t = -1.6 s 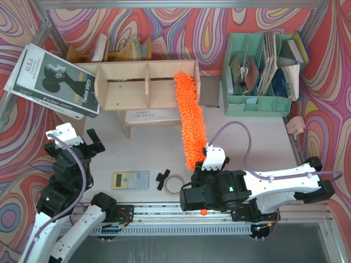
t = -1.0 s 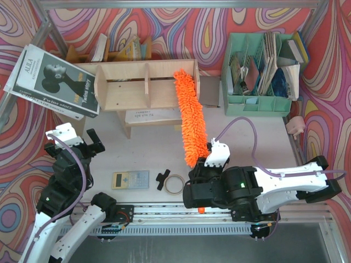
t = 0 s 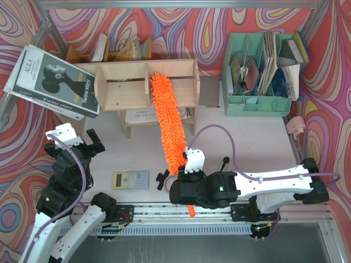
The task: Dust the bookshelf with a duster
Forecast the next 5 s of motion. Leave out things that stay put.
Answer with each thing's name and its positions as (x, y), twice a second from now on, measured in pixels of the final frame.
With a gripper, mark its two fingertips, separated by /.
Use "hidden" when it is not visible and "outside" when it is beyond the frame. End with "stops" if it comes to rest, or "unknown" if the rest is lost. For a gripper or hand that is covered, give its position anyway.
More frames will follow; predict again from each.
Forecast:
orange fluffy duster: (172, 133) (173, 123) (173, 113) (175, 108) (191, 104) (210, 94) (213, 99) (211, 107) (207, 123) (208, 99) (206, 120)
robot's right gripper: (177, 183)/(183, 182) (174, 175)/(179, 174) (181, 165)/(187, 164) (174, 164)/(180, 163) (192, 157)/(198, 157) (208, 145)/(214, 145) (212, 148)/(217, 148) (209, 153)/(214, 152) (209, 163)/(214, 163) (206, 145)/(211, 144) (208, 162)/(214, 161)

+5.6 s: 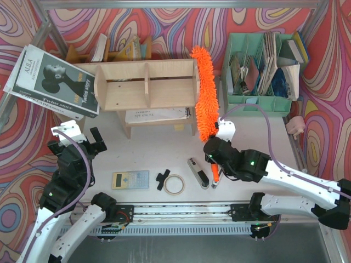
orange fluffy duster: (207, 104) (203, 126) (206, 109) (204, 132) (203, 126) (203, 128) (207, 115) (212, 87) (183, 85) (161, 105) (137, 145)
robot's right gripper: (205, 150)/(210, 149) (206, 166)/(210, 166) (205, 154)/(210, 153) (206, 169)/(211, 169) (205, 164)/(210, 163) (206, 169)/(211, 169) (206, 153)/(212, 153) (217, 139)/(222, 138) (201, 144)/(205, 141) (192, 153)/(195, 149) (182, 178)/(184, 173)

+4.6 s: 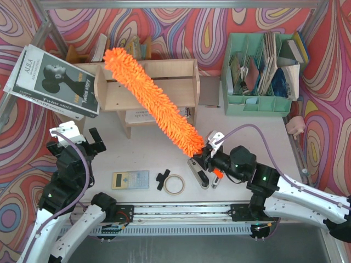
orange fluffy duster: (158, 107) (136, 148) (146, 149) (158, 149) (165, 147) (171, 141) (160, 140) (158, 137) (158, 140) (167, 140) (176, 139)
robot's right gripper: (191, 155)/(194, 151) (182, 179)/(184, 174) (188, 182)/(190, 177) (196, 180)/(199, 176) (205, 182)/(209, 178) (198, 180)/(202, 177) (178, 180)/(182, 178) (175, 177)/(180, 175) (187, 176)/(192, 174) (176, 179)/(181, 176) (191, 175)/(196, 173)

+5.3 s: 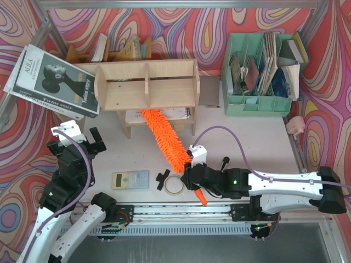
orange fluffy duster: (168, 141) (191, 136) (190, 135) (191, 136) (190, 136) (186, 134) (180, 133) (166, 138) (179, 131) (172, 133) (159, 137)
robot's right gripper: (182, 179)/(186, 176) (197, 174)/(202, 173) (192, 174)/(196, 173) (197, 174)/(201, 173) (194, 176)/(199, 175) (186, 177)/(190, 175) (191, 173)/(196, 172) (180, 179)/(185, 176) (190, 173)/(195, 171) (187, 174)/(192, 173) (179, 179)/(183, 177)

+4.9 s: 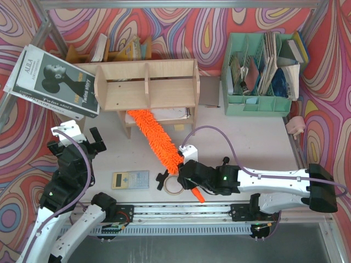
orange fluffy duster: (157, 138) (168, 135) (158, 143) (158, 143) (158, 142) (157, 140) (160, 136) (173, 132) (183, 131) (172, 134) (184, 131)
robot's right gripper: (178, 180)/(183, 177) (184, 177)/(189, 174) (183, 185)/(187, 182) (189, 187)/(192, 184) (184, 182)/(188, 179) (184, 184)/(188, 180) (177, 177)/(182, 174) (184, 171)/(188, 169) (197, 170)/(202, 169) (182, 176)/(186, 174) (195, 171)/(200, 170)

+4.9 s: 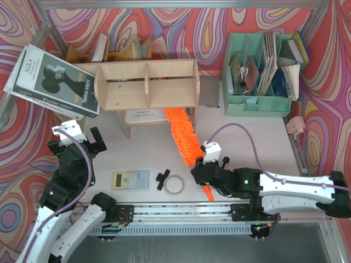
orange fluffy duster: (183, 131) (190, 134) (180, 135) (162, 138) (158, 142) (163, 148) (168, 154) (171, 158) stops
robot's right gripper: (192, 172)/(197, 170) (200, 173)/(205, 173) (193, 174)/(198, 173) (180, 181)/(184, 178) (183, 184)/(187, 181) (194, 189)/(198, 185) (202, 195)/(205, 191) (201, 198)/(204, 195) (201, 204)/(204, 200) (200, 201)/(204, 197) (194, 192)/(198, 189)

